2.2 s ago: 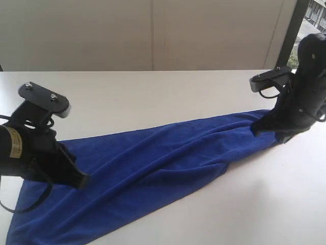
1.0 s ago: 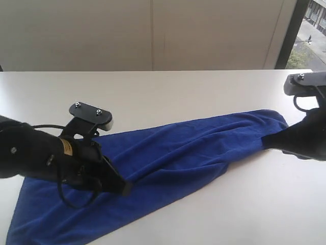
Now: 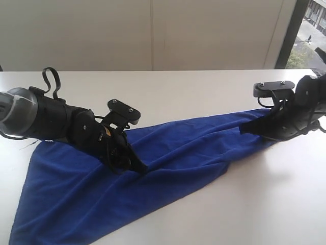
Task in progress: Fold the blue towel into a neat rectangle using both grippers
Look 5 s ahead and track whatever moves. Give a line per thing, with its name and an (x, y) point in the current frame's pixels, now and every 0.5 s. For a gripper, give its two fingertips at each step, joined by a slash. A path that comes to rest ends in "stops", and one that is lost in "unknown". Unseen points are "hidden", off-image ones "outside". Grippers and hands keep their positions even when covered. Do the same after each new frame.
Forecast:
blue towel: (129, 171) (129, 172) (128, 172) (127, 172) (126, 171) (125, 171) (124, 171) (124, 171) (127, 171) (134, 173) (141, 175)
robot's right gripper: (261, 140)/(261, 140) (252, 152)/(252, 152) (246, 159)/(246, 159) (238, 133)/(238, 133) (234, 131)/(234, 131) (249, 123)/(249, 123) (244, 145)/(254, 135) (243, 140)/(254, 131) (247, 136)/(247, 136) (269, 144)/(269, 143) (294, 149)/(294, 148)

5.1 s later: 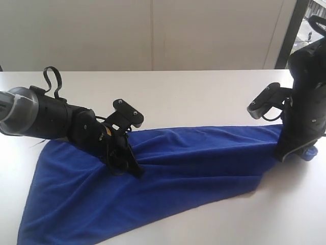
blue towel: (143, 176) (145, 180) (147, 181) (148, 180) (148, 179) (147, 179) (147, 179) (147, 179) (147, 179) (154, 178) (158, 180)
robot's right gripper: (298, 153)/(298, 152) (312, 148)/(313, 147) (323, 154)/(324, 153) (314, 144)/(315, 144) (267, 126)/(287, 117) (281, 142)/(299, 137) (283, 145)/(296, 147) (276, 141)/(287, 144) (276, 144)/(276, 144) (308, 142)/(309, 142) outside

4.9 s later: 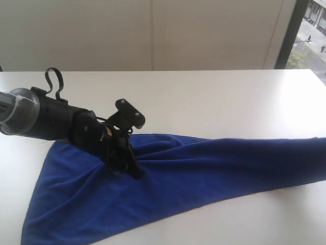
blue towel: (158, 179) (154, 181) (155, 182) (156, 183) (156, 183) (156, 183) (163, 181) (171, 178) (175, 177) stops
robot's left gripper: (135, 149)/(136, 150) (130, 149)/(131, 149) (122, 151)/(124, 152) (142, 183)/(143, 185) (142, 183)/(144, 184) (140, 189)/(141, 190) (140, 189)/(141, 190) (140, 189)/(141, 190) (140, 183)/(142, 184) (93, 131)/(95, 131) (93, 128)/(94, 129)
robot's right gripper: outside outside outside outside (306, 134)/(307, 134) (297, 153)/(297, 153) (300, 140)/(300, 140) (289, 125)/(289, 125) (287, 117)/(287, 117) (300, 111)/(300, 111) (300, 127)/(300, 127)

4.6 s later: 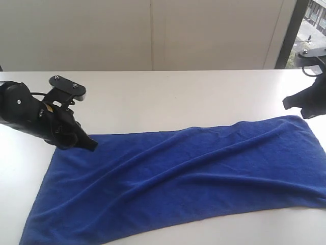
blue towel: (175, 177) (173, 176) (172, 175) (171, 175) (171, 175) (170, 176) (169, 177) (169, 178) (169, 178) stops
robot's left gripper: (87, 125)/(88, 126) (93, 127)/(95, 127) (84, 123)/(86, 124) (83, 107)/(84, 107) (95, 172)/(97, 173) (83, 204)/(85, 205) (79, 197)/(81, 198) (80, 157)/(82, 158) (80, 156)/(82, 156) (80, 150)/(82, 151) (80, 150)/(82, 150)
robot's right gripper: (301, 115)/(302, 115) (300, 130)/(301, 130) (301, 132)/(301, 132) (300, 139)/(301, 139) (301, 143)/(301, 143) (298, 142)/(298, 142) (294, 141)/(294, 141) (269, 185)/(269, 185) (258, 201)/(258, 201) (260, 207)/(260, 207) (266, 220)/(266, 220)

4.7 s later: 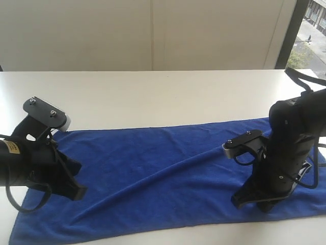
blue towel: (169, 179) (172, 181) (174, 182) (176, 183) (177, 182) (177, 182) (180, 179) (182, 177) stops
robot's left gripper: (80, 150)/(82, 150) (80, 150)/(82, 150) (79, 165)/(81, 166) (64, 217)/(66, 217) (60, 217)/(62, 217) (62, 188)/(64, 188) (62, 186)/(64, 187) (62, 186)/(64, 187) (62, 184)/(64, 184) (63, 178)/(65, 178) (63, 166)/(65, 166)
robot's right gripper: (262, 212)/(262, 212) (270, 224)/(270, 224) (275, 178)/(275, 178) (294, 150)/(295, 150) (292, 121)/(292, 121) (292, 123)/(292, 123) (297, 121)/(297, 121) (304, 122)/(304, 122) (296, 93)/(296, 93) (289, 115)/(290, 115) (308, 141)/(308, 141)

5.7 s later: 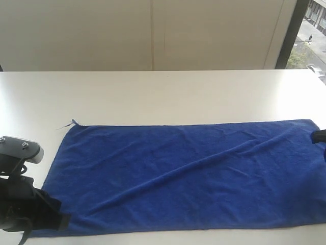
blue towel: (182, 177) (182, 177) (182, 177) (182, 177) (182, 177) (172, 177) (156, 178) (139, 179) (128, 181) (123, 181) (123, 181)
robot's left gripper: (62, 187)/(64, 187) (62, 184)/(64, 185) (62, 184)/(64, 184) (62, 184)/(64, 184) (62, 184)/(64, 184) (62, 184)/(64, 184) (62, 184)/(64, 184) (62, 184)/(64, 184) (62, 183)/(64, 183) (63, 180)/(65, 180) (63, 177)/(65, 177)
robot's right gripper: (323, 159)/outside (319, 155)/outside (321, 160)/outside (320, 164)/outside (323, 165)/outside (309, 151)/(311, 151) (236, 142)/(236, 141) (145, 115)/(146, 115) (98, 125)/(99, 124) (77, 123)/(87, 118) (100, 117)/(120, 103)

